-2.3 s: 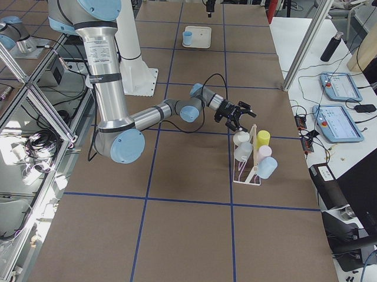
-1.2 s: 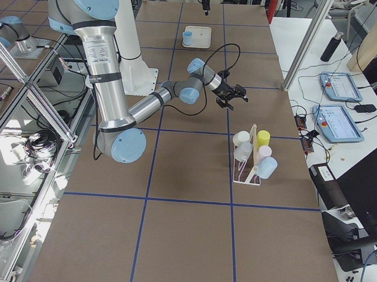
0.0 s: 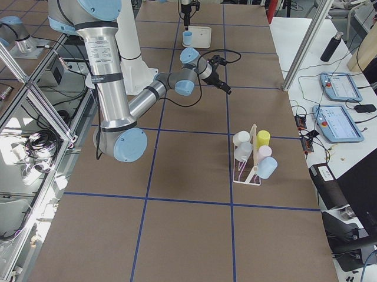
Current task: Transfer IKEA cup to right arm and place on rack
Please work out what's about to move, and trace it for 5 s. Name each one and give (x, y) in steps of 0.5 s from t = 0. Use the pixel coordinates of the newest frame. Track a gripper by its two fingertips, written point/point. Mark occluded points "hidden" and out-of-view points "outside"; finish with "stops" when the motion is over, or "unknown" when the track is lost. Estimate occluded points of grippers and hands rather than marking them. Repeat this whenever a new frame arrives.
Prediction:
light blue cup: (187, 38) (187, 38) (187, 38) (188, 38) (190, 34) (193, 32) (196, 31) (195, 34) (194, 38) (192, 43) (190, 47)
robot's left gripper: (189, 25)/(187, 30) (189, 27)/(187, 32) (189, 30)/(188, 34) (188, 33)/(188, 33) (190, 29)/(190, 29) (195, 24)/(195, 24) (197, 25)/(197, 25) (196, 30)/(196, 30) (194, 36)/(194, 36) (192, 41)/(192, 41) (191, 44)/(190, 44)
robot's right gripper: (220, 88)/(230, 93) (219, 88)/(229, 94) (219, 89)/(229, 94) (218, 88)/(229, 94) (217, 87)/(227, 92) (211, 78)/(222, 83) (201, 65)/(212, 70) (191, 60)/(202, 65) (186, 58)/(197, 63) (184, 56)/(196, 60) (183, 54)/(195, 58)

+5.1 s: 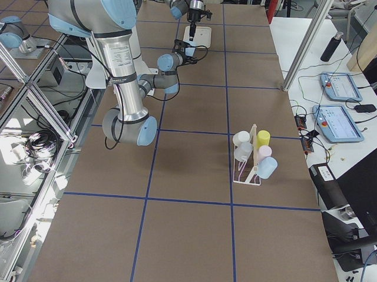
light blue cup: (190, 48) (188, 48) (187, 47) (187, 48) (187, 48) (187, 48) (187, 48) (190, 51) (199, 59) (208, 67) (217, 80)
robot's left gripper: (191, 44)/(191, 44) (190, 45)/(190, 45) (187, 44)/(187, 44) (187, 45)/(187, 45) (188, 45)/(188, 45) (188, 45)/(188, 45) (188, 45)/(188, 45) (193, 43)/(192, 40) (202, 37)/(203, 36) (211, 31)/(211, 34) (218, 11)/(215, 17)
robot's right gripper: (183, 54)/(195, 58) (182, 53)/(194, 57) (181, 53)/(194, 57) (180, 52)/(193, 56) (179, 52)/(192, 56) (180, 52)/(191, 55) (181, 52)/(190, 55) (183, 53)/(192, 56) (192, 61)/(201, 63) (204, 71)/(213, 70) (216, 83)/(226, 78)

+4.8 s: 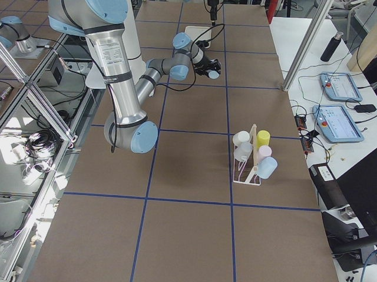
light blue cup: (213, 72) (223, 90) (232, 109) (240, 125) (243, 138) (246, 150) (246, 152) (245, 154) (245, 156) stops
robot's left gripper: (215, 19)/(214, 24) (219, 4)/(215, 11) stops
robot's right gripper: (210, 77)/(220, 74) (226, 94)/(237, 86) (238, 112)/(247, 102) (245, 134)/(253, 123) (251, 151)/(258, 139) (249, 154)/(256, 142) (248, 156)/(255, 145) (248, 158)/(254, 147) stops

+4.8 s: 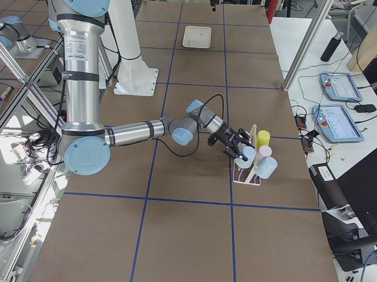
robot's left gripper: (217, 4)/(214, 11) (218, 5)/(214, 11) (218, 5)/(214, 11) (218, 5)/(214, 11) (218, 5)/(214, 11) (218, 5)/(214, 11) outside/(217, 4) outside outside outside outside
robot's right gripper: (247, 160)/(253, 150) (249, 160)/(255, 150) (249, 160)/(255, 150) (248, 160)/(255, 147) (249, 155)/(256, 140) (253, 149)/(263, 133) (249, 159)/(266, 146) (239, 167)/(258, 168) (227, 168)/(240, 182) (217, 168)/(223, 188) (204, 178)/(207, 198)

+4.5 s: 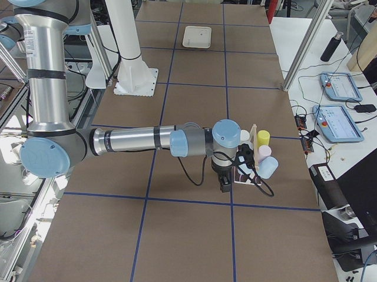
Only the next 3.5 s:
robot's right gripper: (217, 168)/(223, 188) (204, 178)/(207, 198) (201, 180)/(204, 200) (199, 181)/(201, 202) stops

